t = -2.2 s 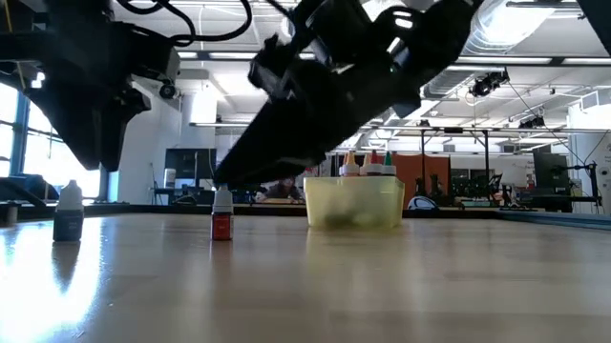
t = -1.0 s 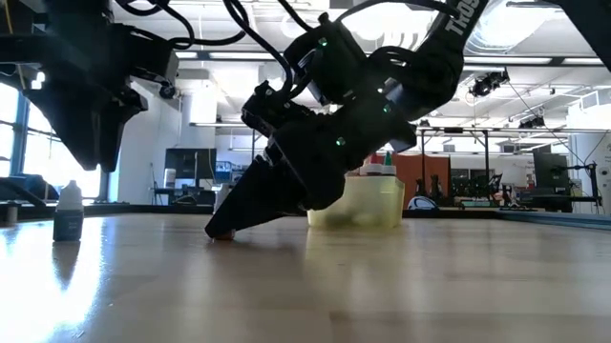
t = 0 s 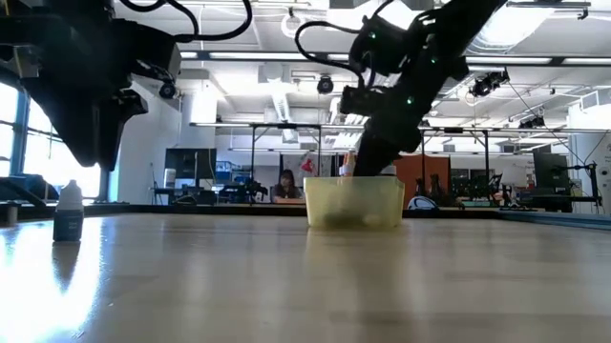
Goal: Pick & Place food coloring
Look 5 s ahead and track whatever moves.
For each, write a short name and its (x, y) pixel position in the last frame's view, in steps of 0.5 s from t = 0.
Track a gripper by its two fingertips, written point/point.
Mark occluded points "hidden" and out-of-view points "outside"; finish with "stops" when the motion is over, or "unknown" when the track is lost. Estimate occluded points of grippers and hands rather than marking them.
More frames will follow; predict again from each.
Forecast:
robot's left gripper: (108, 168)/(90, 165) (104, 167)/(87, 161) (82, 200)/(61, 194) (78, 234)/(55, 236) (80, 233)/(71, 234) (276, 135)/(273, 134) (354, 135)/(356, 133) (346, 173)/(351, 174) (239, 72)/(239, 69) (179, 87)/(175, 79) (159, 131)/(152, 125)
robot's right gripper: (353, 187)/(353, 186) (312, 144)/(316, 141) (308, 139)/(311, 137) (308, 139)/(311, 137) (318, 137)/(321, 135) (403, 88)/(411, 88) (409, 85)/(417, 85) (408, 84)/(415, 84) (427, 63)/(433, 64) (446, 43)/(445, 52) (458, 74)/(455, 84)

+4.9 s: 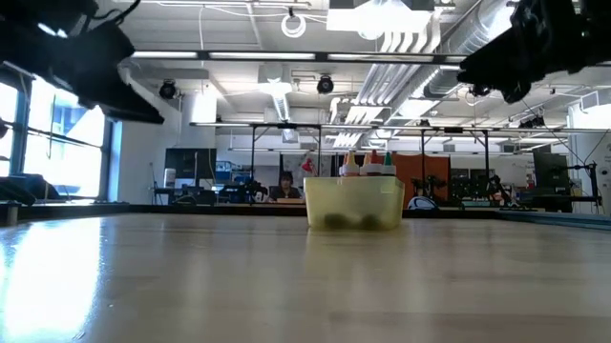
robot's left gripper: (163, 118)/(158, 111) (165, 147)/(157, 144) stops
robot's right gripper: (459, 65)/(456, 75) (455, 107)/(454, 116) (455, 112)/(454, 120) stops

